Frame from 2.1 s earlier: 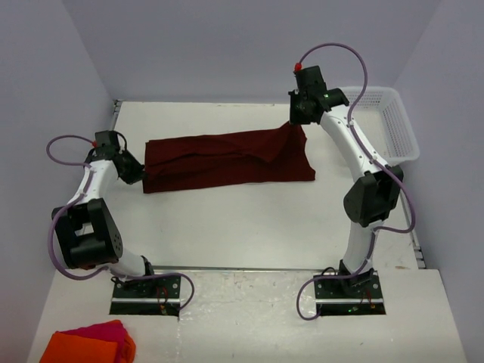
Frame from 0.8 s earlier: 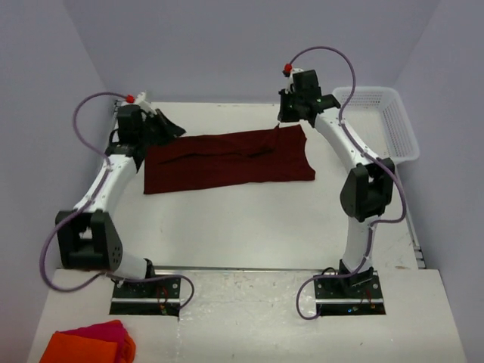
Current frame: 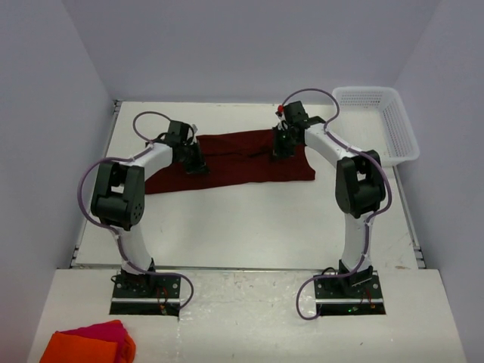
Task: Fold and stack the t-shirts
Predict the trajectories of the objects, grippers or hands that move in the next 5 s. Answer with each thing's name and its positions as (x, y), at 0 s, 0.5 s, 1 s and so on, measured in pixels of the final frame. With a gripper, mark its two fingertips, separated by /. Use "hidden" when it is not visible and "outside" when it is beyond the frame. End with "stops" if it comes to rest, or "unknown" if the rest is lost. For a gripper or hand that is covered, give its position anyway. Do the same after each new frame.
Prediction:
dark red t-shirt: (231, 160) (231, 160) (230, 170) (238, 196) (270, 214) stops
robot's left gripper: (209, 171)/(209, 171) (198, 177)/(198, 177) (202, 188)/(202, 188) (239, 218)/(239, 218) (284, 241)/(284, 241) (285, 195)/(285, 195) (293, 177)/(293, 177) (283, 183)/(284, 183) (287, 164)/(293, 166) (279, 172)/(286, 174) (278, 167)/(285, 170)
robot's right gripper: (270, 160)/(270, 160) (273, 177)/(273, 177) (274, 183)/(274, 183) (280, 177)/(280, 177) (292, 162)/(292, 162) (299, 159)/(299, 159) (320, 164)/(320, 164) (314, 190)/(314, 190) (312, 198)/(312, 198) stops

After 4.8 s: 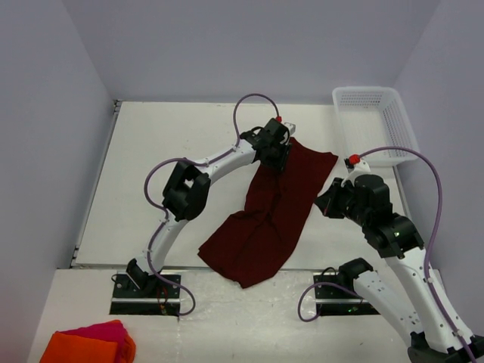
dark red t-shirt: (270, 214) (270, 214) (270, 214) (270, 214) (269, 214) (269, 213) (269, 213) (269, 213) (264, 209) (249, 192) (240, 175)
robot's left gripper: (277, 168)/(284, 171) (279, 170)/(284, 172) (279, 175)/(279, 175) (275, 172)/(275, 172) (263, 178)/(263, 178) (249, 173)/(260, 176) (291, 159)/(291, 159) (292, 171)/(292, 171) (290, 170)/(290, 170) (253, 142)/(253, 142) (239, 132)/(239, 132)
robot's right gripper: (315, 199)/(315, 199) (315, 200)/(315, 200) (314, 202)/(314, 202) (313, 203)/(313, 203) (312, 204)/(312, 204) (311, 205)/(311, 205) (312, 205)/(312, 205) (312, 205)/(312, 205) (312, 205)/(312, 205) (296, 210)/(296, 210) (273, 213)/(273, 213)

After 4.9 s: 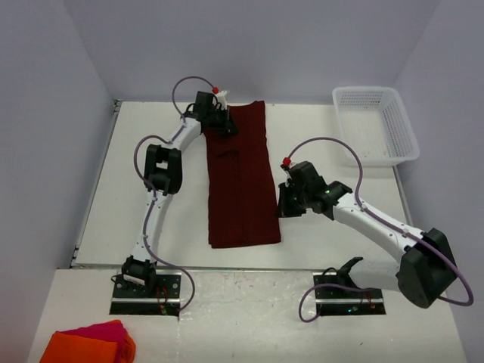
robot's left gripper: (238, 133)/(238, 133) (237, 124)/(248, 125) (212, 145)/(225, 143) (206, 198)/(218, 196) (205, 210)/(217, 208) (204, 220)/(216, 218) (205, 233)/(217, 231) (217, 238)/(227, 236) (215, 241)/(223, 239) (212, 241)/(220, 239) (210, 241)/(215, 239)
robot's right gripper: (276, 214)/(276, 214) (267, 213)/(272, 213) (270, 219)/(279, 219) (272, 228)/(281, 229) (274, 232)/(281, 233) (276, 236)/(278, 236) stops

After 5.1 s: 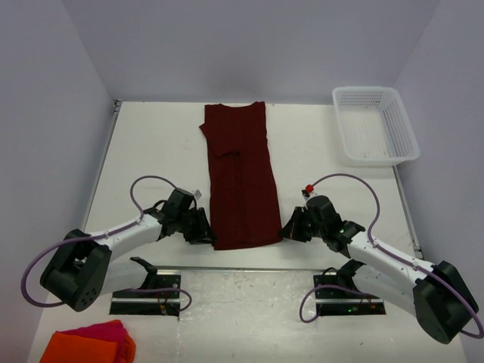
dark red t-shirt: (241, 177) (241, 177) (238, 186) (237, 189) (237, 169) (236, 163) (237, 160) stops
robot's left gripper: (211, 241)/(215, 239) (216, 241)/(216, 241) (211, 250)/(211, 250) (209, 249)/(209, 249) (212, 190)/(212, 190) (211, 171)/(211, 171) (213, 168)/(213, 168) (197, 145)/(213, 139) (236, 153)/(236, 153) (250, 162)/(250, 162) (253, 163)/(253, 163)
robot's right gripper: (279, 234)/(279, 234) (279, 234)/(279, 234) (278, 242)/(278, 242) (271, 247)/(271, 247) (263, 185)/(263, 185) (262, 171)/(262, 171) (264, 163)/(264, 163) (263, 136)/(281, 137) (264, 157)/(264, 157) (261, 193)/(261, 193) (263, 198)/(263, 198)

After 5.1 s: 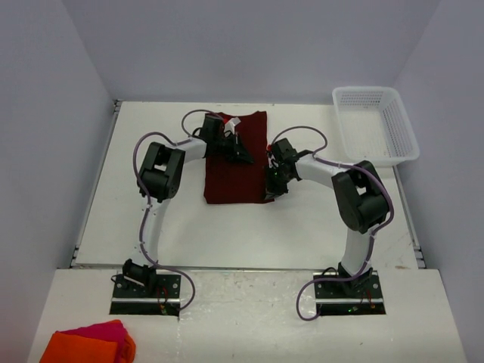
robot's left gripper: (254, 162)/(254, 162) (253, 155)/(253, 155) (248, 154)/(248, 154) (237, 132)/(237, 132) (231, 180)/(231, 180) (229, 190)/(229, 190) (221, 200)/(221, 200) (219, 204)/(219, 204) (213, 204)/(213, 204) (205, 209)/(211, 208) (202, 203)/(207, 201)
robot's right gripper: (263, 200)/(263, 200) (264, 201)/(264, 201) (271, 216)/(271, 216) (265, 198)/(268, 197) (262, 158)/(262, 158) (259, 166)/(259, 166) (265, 167)/(265, 167) (268, 170)/(268, 170) (276, 169)/(281, 170) (272, 197)/(283, 200) (272, 205)/(282, 208)

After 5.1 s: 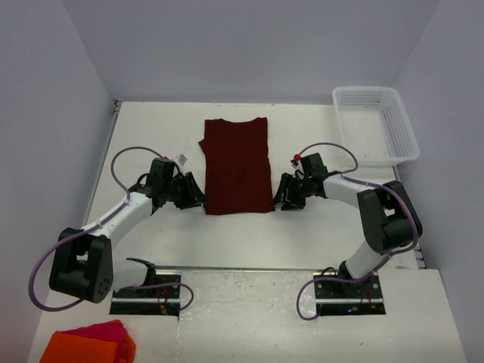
dark red t-shirt: (237, 167) (237, 167) (237, 167) (237, 167) (237, 167) (237, 168) (232, 181) (233, 197) (234, 190) (234, 181) (235, 177)
robot's left gripper: (202, 203)/(207, 200) (199, 203)/(206, 200) (196, 204)/(205, 200) (196, 214)/(208, 208) (202, 212)/(212, 207) (210, 211)/(210, 211) (204, 218)/(204, 218) (199, 233)/(199, 233) (200, 217)/(200, 217) (211, 164)/(211, 164) (199, 145)/(207, 141)
robot's right gripper: (272, 205)/(280, 208) (267, 207)/(273, 209) (270, 209)/(270, 209) (269, 210)/(269, 210) (269, 210)/(269, 210) (269, 211)/(269, 211) (266, 218)/(266, 218) (269, 236)/(269, 236) (268, 216)/(268, 216) (268, 169)/(268, 169) (266, 142)/(279, 142)

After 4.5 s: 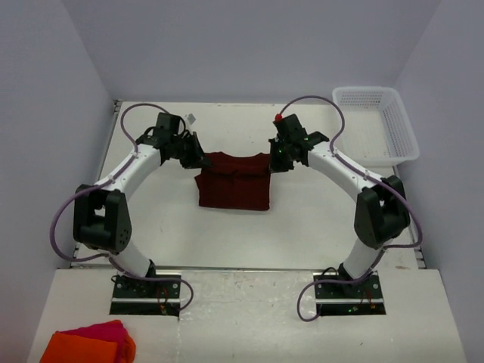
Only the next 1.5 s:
dark red t-shirt: (234, 181) (235, 178) (235, 174) (235, 170)
robot's left gripper: (211, 165)/(211, 165) (201, 147)/(208, 144) (230, 130)/(230, 130) (236, 155)/(236, 155)
robot's right gripper: (268, 171)/(268, 171) (265, 142)/(277, 142) (266, 145)/(266, 145) (254, 158)/(254, 158)

